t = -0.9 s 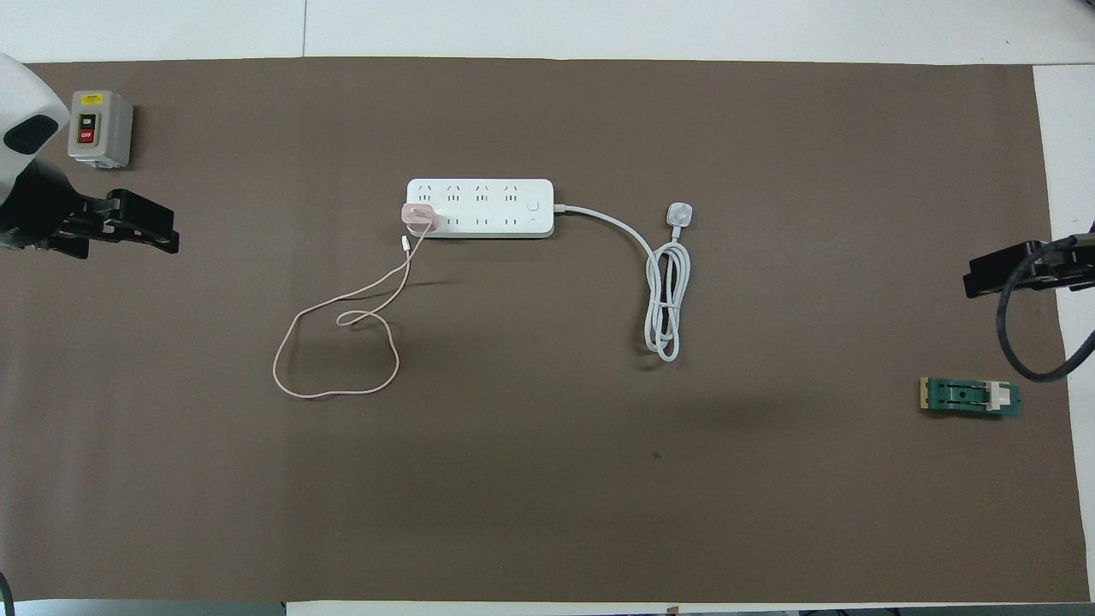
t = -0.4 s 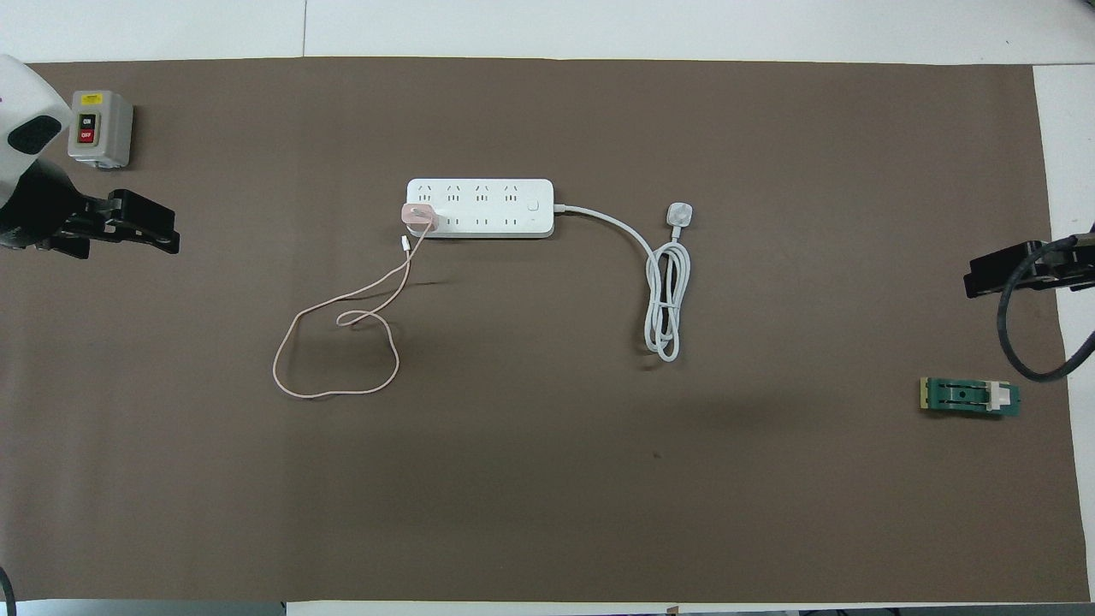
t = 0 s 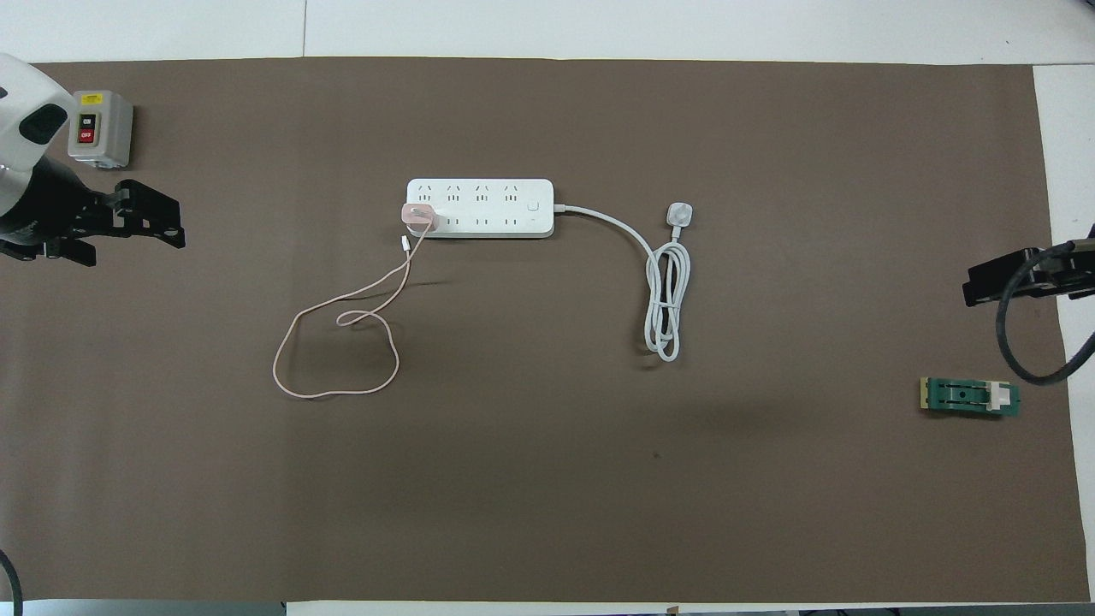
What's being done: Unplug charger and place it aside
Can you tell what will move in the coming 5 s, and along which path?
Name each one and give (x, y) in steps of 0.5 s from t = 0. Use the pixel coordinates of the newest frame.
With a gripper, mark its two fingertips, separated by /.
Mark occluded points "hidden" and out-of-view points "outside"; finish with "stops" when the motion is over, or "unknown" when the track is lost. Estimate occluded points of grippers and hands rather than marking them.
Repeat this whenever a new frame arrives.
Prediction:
robot's left gripper: (175, 237)/(91, 256) (230, 207)/(164, 255) (316, 174)/(297, 239) (377, 196)/(374, 257) (404, 196)/(405, 256) (409, 189)/(411, 249) (413, 191)/(415, 249) (421, 206)/(421, 235) stops
robot's right gripper: (1068, 287)/(973, 294) (944, 305)/(864, 290) (760, 297)/(711, 247) (644, 288)/(619, 225) (585, 285)/(572, 223) (557, 265)/(548, 207) (548, 242)/(540, 186) (539, 239)/(530, 183) stops

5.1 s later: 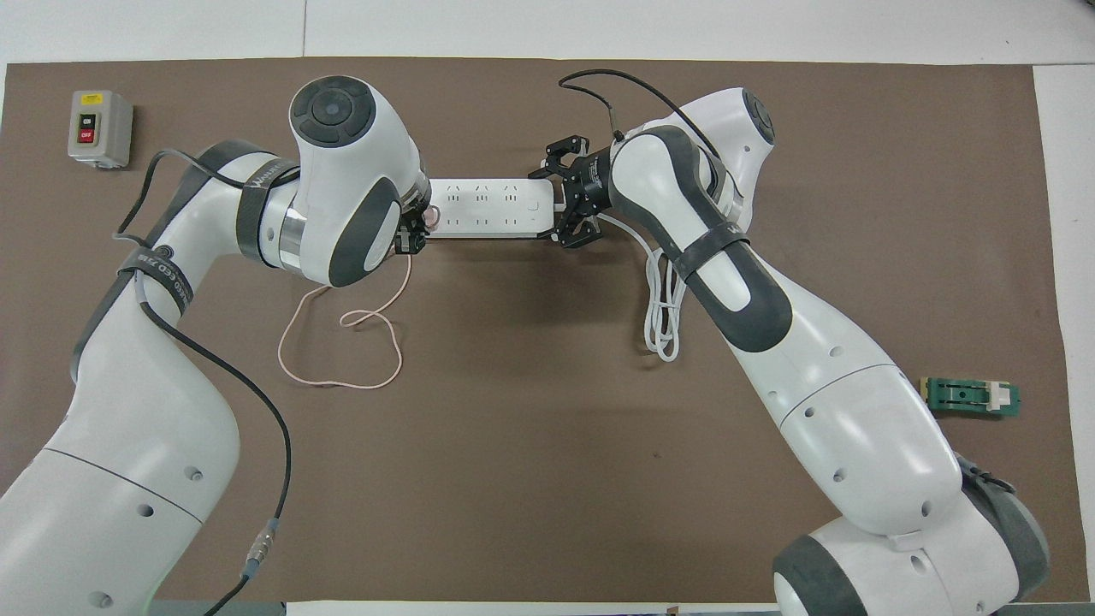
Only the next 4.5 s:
pink charger with cable: (419, 216) (388, 200) (372, 213) (270, 258) (182, 273) (229, 236) stops
robot's left gripper: (421, 207)/(420, 229) (386, 186)/(386, 210) (376, 205)/(368, 226) (275, 257)/(253, 271) (181, 270)/(151, 274) (202, 255)/(133, 256) (136, 248)/(52, 260) (141, 306)/(52, 321) (138, 312)/(49, 328) (154, 308)/(67, 321)
robot's right gripper: (541, 233)/(532, 180) (541, 233)/(532, 180) (541, 233)/(532, 180) (533, 231)/(524, 175) (576, 216)/(566, 155) (705, 221)/(670, 160) (919, 232)/(853, 198) (1035, 218)/(953, 218) outside/(1009, 271) outside/(1001, 291)

